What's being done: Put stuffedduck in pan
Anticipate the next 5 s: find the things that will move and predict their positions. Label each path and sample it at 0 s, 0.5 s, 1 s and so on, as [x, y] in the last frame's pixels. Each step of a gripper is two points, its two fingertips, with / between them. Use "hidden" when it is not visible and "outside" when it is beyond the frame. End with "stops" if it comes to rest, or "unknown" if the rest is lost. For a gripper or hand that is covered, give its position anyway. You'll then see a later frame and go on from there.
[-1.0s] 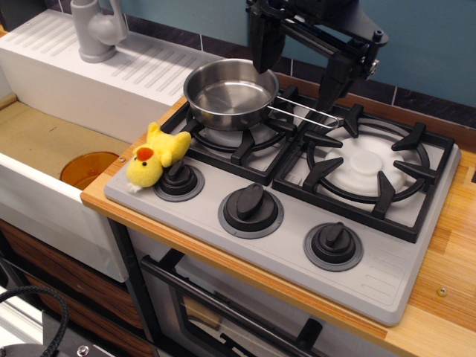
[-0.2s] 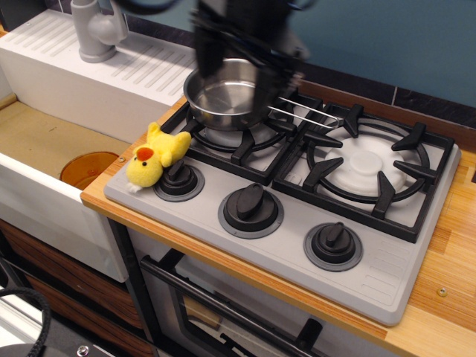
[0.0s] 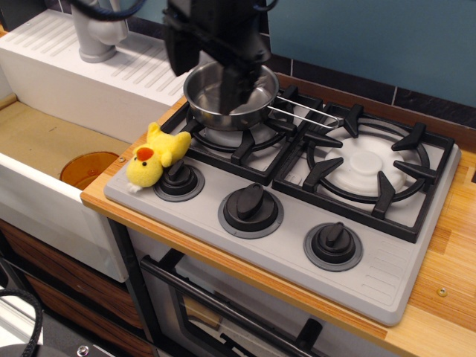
yellow stuffed duck: [156, 156] [156, 156] [156, 157] [154, 161] [154, 163] [156, 161] [157, 159] [158, 155] [164, 134] [179, 59] [221, 33]
black robot gripper: [179, 74]/[225, 113] [138, 84]/[178, 129] [111, 109]/[147, 144] [118, 122]/[153, 154] [122, 128]/[155, 158] [129, 132]/[160, 157] [139, 137]/[163, 154] [149, 143]/[162, 150] [158, 115]/[167, 121] [179, 40]/[188, 46] [222, 15]/[231, 20]

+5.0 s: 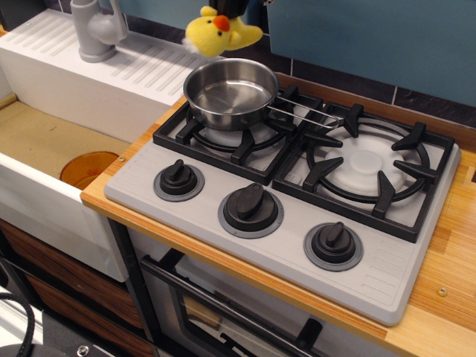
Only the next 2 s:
yellow stuffed duck: [221, 33] [233, 44] [239, 85] stops
black robot gripper: [222, 15]/[231, 20] [231, 18]/[242, 26] [228, 23]/[254, 46] [239, 17]/[275, 51] [250, 16]/[291, 52]

